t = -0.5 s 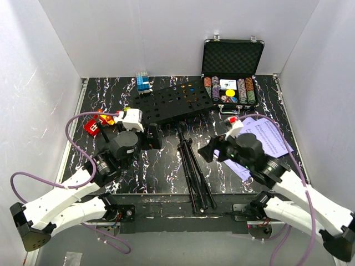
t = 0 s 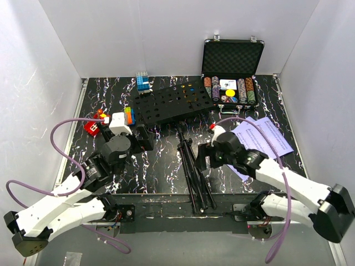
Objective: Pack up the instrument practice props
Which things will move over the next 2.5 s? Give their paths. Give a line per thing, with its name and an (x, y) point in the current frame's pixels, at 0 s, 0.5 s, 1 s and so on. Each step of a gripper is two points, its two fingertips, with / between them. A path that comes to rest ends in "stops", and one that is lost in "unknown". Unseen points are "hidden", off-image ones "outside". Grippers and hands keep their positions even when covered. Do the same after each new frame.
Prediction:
robot's left gripper: (130, 134)/(152, 132) (134, 140)/(155, 139) (135, 141)/(155, 140) (135, 142)/(156, 141) (134, 142)/(155, 141) (123, 142)/(144, 136)
robot's right gripper: (195, 164)/(209, 159) (185, 171)/(200, 165) (185, 174)/(199, 168) (184, 173)/(197, 168) (182, 163)/(197, 158) (201, 161)/(217, 154)

